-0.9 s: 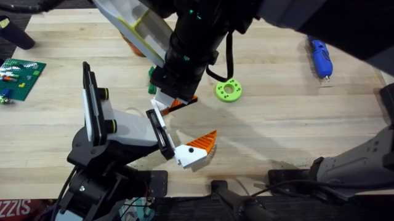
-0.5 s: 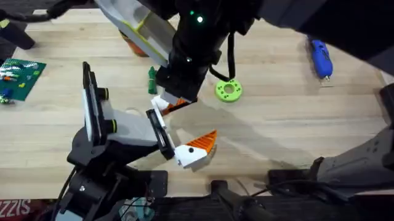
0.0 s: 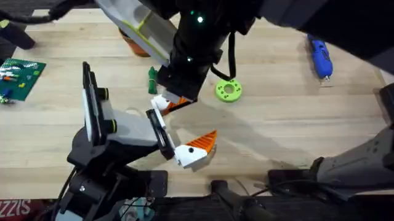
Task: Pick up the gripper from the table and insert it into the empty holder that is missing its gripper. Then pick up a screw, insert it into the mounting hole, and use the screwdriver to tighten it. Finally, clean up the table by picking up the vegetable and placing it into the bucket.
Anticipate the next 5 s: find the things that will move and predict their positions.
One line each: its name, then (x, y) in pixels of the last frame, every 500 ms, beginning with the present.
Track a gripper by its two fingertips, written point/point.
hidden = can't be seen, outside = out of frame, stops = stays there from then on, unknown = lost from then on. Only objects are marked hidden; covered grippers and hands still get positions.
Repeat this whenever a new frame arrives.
right gripper: (173, 90)/(175, 85) (171, 99)/(172, 95) (170, 101)/(171, 96) (169, 102)/(170, 97) (169, 103)/(170, 98) (169, 103)/(170, 98) (169, 103)/(170, 98) (169, 103)/(170, 98) (167, 103)/(169, 98) (163, 103)/(164, 98) (163, 110)/(167, 93)

